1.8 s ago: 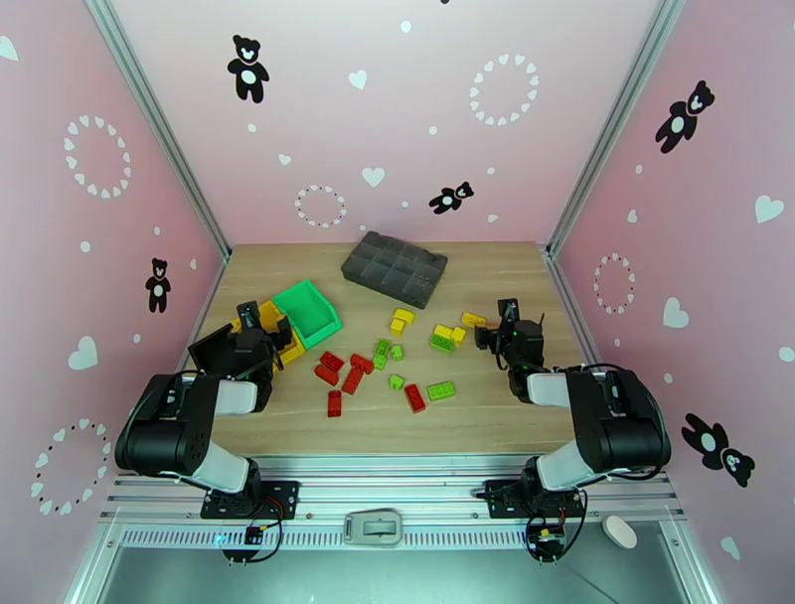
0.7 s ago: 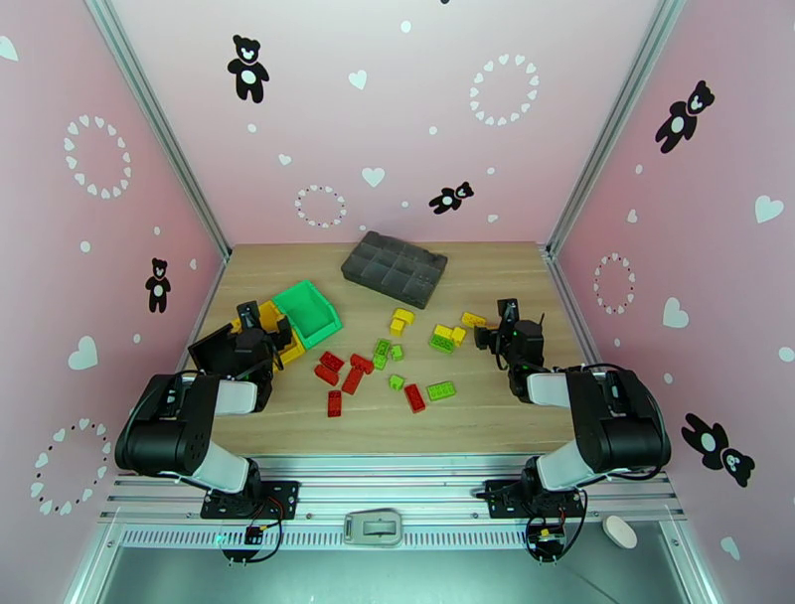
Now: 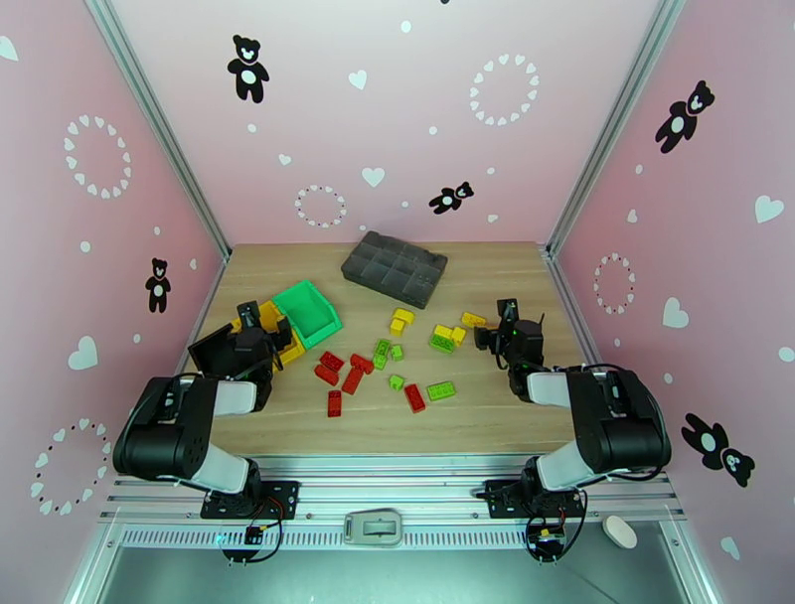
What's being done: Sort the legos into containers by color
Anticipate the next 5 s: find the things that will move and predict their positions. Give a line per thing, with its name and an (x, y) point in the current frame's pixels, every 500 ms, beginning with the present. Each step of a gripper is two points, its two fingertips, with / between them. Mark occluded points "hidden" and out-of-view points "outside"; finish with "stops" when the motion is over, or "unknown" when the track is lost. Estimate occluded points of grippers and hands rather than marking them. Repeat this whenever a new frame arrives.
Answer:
left gripper: (262, 329)/(270, 365) (232, 333)/(257, 367) (196, 373)/(231, 394) (232, 367)/(251, 398) (290, 367)/(299, 399) (321, 377)/(327, 406) (330, 387)/(334, 411) (323, 372)/(326, 394) (310, 345)/(311, 365) (296, 317)/(297, 336) (303, 300)/(301, 320)
right gripper: (504, 327)/(506, 360) (522, 319)/(519, 355) (555, 333)/(540, 368) (506, 329)/(503, 365) (441, 340)/(450, 371) (416, 344)/(429, 373) (417, 344)/(431, 374) (408, 343)/(422, 372) (393, 340)/(408, 368) (378, 338)/(394, 364) (392, 339)/(409, 368)

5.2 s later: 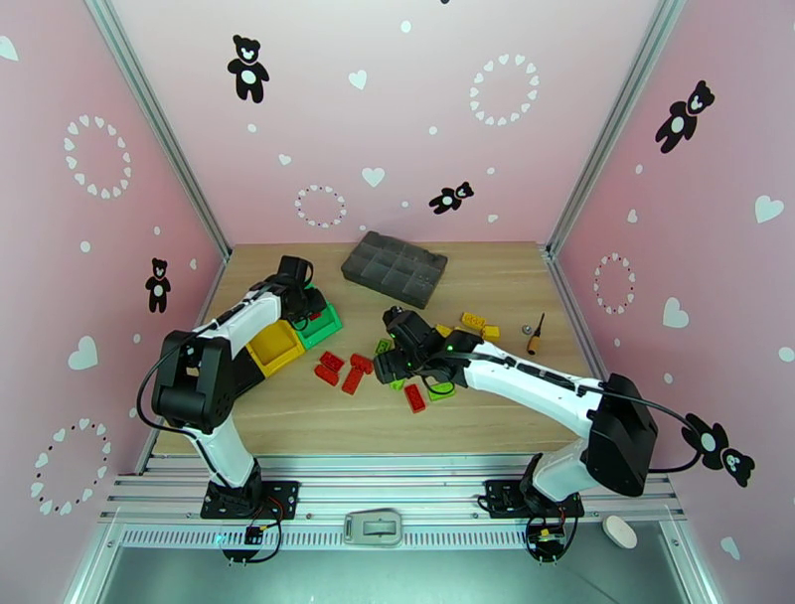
left gripper: (306, 301)/(303, 321) (297, 286)/(288, 317) (302, 329)/(294, 359) (307, 351)/(301, 379) (311, 357)/(308, 386) (316, 364)/(314, 393) (311, 346)/(303, 375) (309, 342)/(298, 370) (311, 342)/(300, 370) (298, 331)/(284, 359) (278, 326)/(262, 355)
right gripper: (401, 339)/(419, 369) (407, 339)/(424, 369) (412, 345)/(426, 374) (413, 356)/(427, 383) (413, 370)/(427, 393) (412, 384)/(426, 403) (412, 367)/(426, 390) (412, 375)/(424, 398) (413, 383)/(424, 404) (393, 352)/(403, 372) (362, 320)/(372, 340)

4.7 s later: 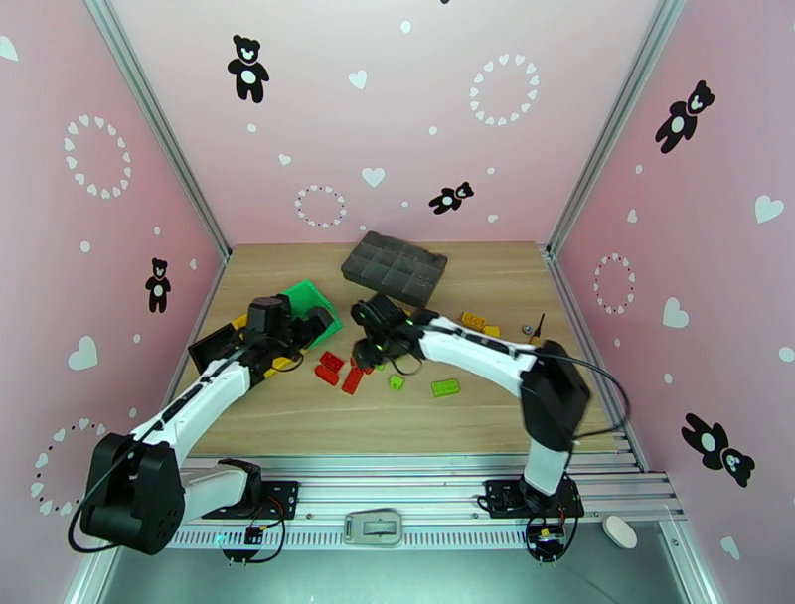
left gripper: (289, 324)/(273, 353) (270, 327)/(254, 357) (250, 331)/(235, 360) (269, 333)/(256, 363) (302, 336)/(292, 365) (314, 351)/(308, 375) (323, 362)/(320, 382) (319, 360)/(316, 377) (315, 358)/(313, 371) (304, 331)/(301, 343) (303, 321)/(299, 337)
right gripper: (379, 333)/(389, 352) (350, 311)/(361, 332) (322, 290)/(333, 312) (342, 299)/(355, 324) (376, 318)/(389, 343) (386, 336)/(401, 362) (394, 350)/(410, 376) (393, 349)/(409, 375) (392, 348)/(408, 374) (382, 340)/(398, 366) (392, 342)/(406, 369)

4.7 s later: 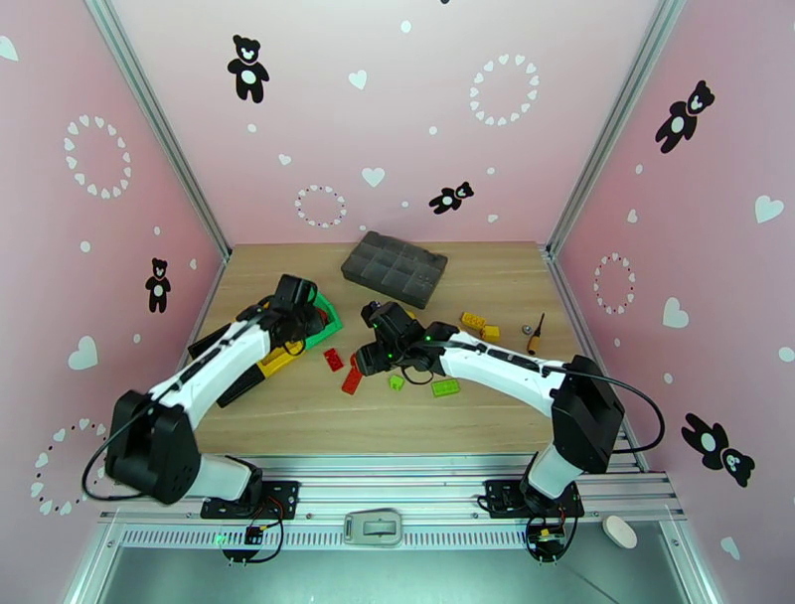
long green lego brick: (445, 388) hidden hidden hidden hidden hidden hidden hidden hidden (280, 342) (281, 340)
left gripper: (298, 317)/(296, 329) (306, 324)/(302, 341) (315, 330)/(308, 353) (323, 337)/(314, 365) (318, 342)/(309, 369) (311, 340)/(300, 368) (285, 333)/(272, 362) (238, 327)/(223, 358) (213, 329)/(197, 358) (200, 327)/(184, 357) (209, 329)/(193, 359)
right gripper: (378, 336)/(393, 362) (402, 346)/(415, 373) (426, 356)/(436, 385) (450, 367)/(458, 396) (444, 375)/(450, 396) (440, 376)/(445, 392) (412, 363)/(417, 376) (345, 338)/(351, 351) (303, 322)/(309, 335) (289, 312)/(299, 335) (302, 320)/(314, 345)

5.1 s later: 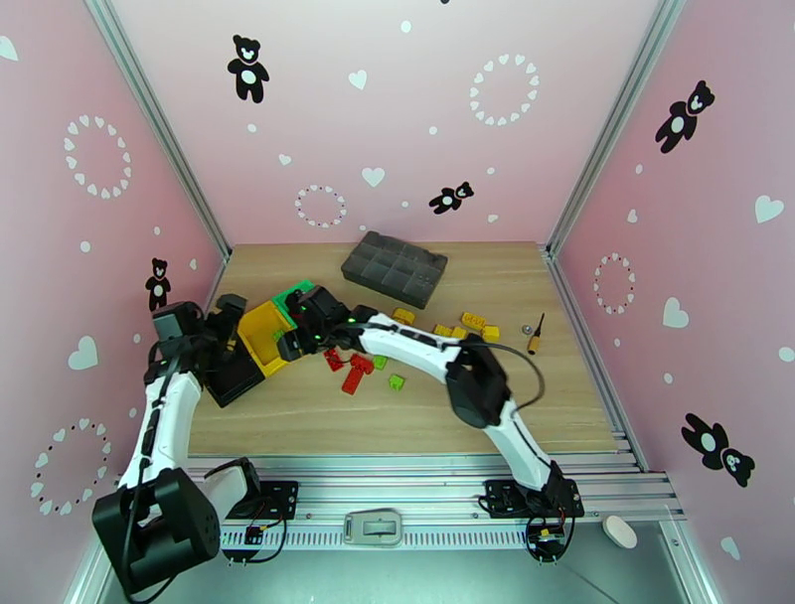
small green lego brick: (396, 382) hidden hidden hidden hidden hidden hidden hidden hidden (270, 344) hidden
left gripper: (212, 329)/(196, 359) (260, 334)/(245, 363) (307, 338)/(295, 366) (314, 341)/(302, 368) (311, 339)/(299, 367) (298, 339)/(284, 367) (276, 337)/(261, 365) (234, 331)/(217, 360) (216, 330)/(200, 360) (223, 330)/(206, 360) (266, 328)/(249, 357)
right gripper: (306, 322)/(318, 347) (346, 341)/(359, 364) (386, 360)/(400, 381) (391, 365)/(406, 385) (391, 365)/(400, 377) (389, 359)/(397, 369) (378, 347)/(385, 357) (331, 325)/(338, 335) (299, 315)/(307, 327) (304, 315)/(316, 333) (347, 313)/(360, 335)

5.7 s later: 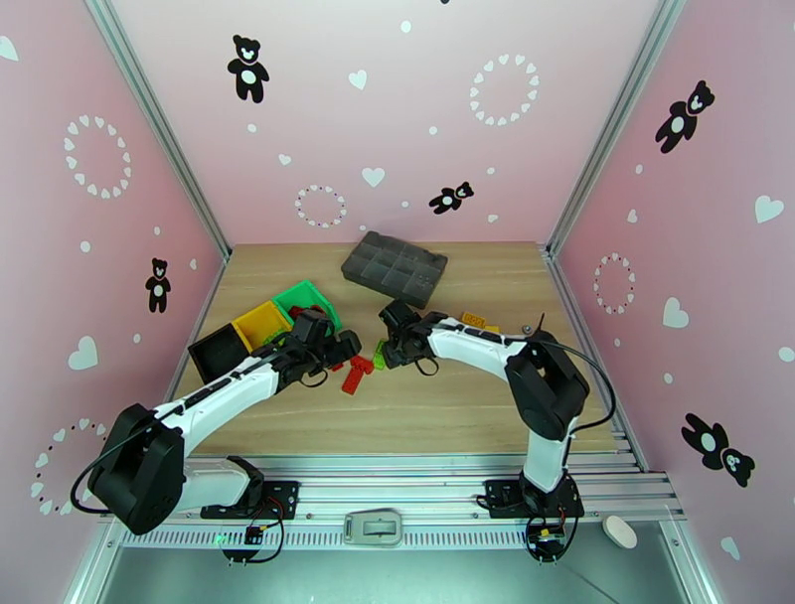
left gripper: (324, 334)/(311, 360) (324, 334)/(311, 360) (323, 334)/(310, 360) (320, 331)/(306, 358) (291, 329)/(277, 357) (247, 332)/(231, 361) (211, 336)/(195, 366) (224, 331)/(208, 361) (248, 325)/(233, 355) (282, 316)/(269, 346) (344, 303)/(337, 334)
right gripper: (395, 337)/(407, 357) (394, 343)/(405, 360) (391, 342)/(399, 353) (389, 340)/(396, 350) (387, 336)/(394, 346) (345, 324)/(352, 334) (304, 317)/(312, 328) (319, 313)/(328, 328) (347, 310)/(357, 329) (381, 310)/(391, 333) (429, 324)/(436, 348)

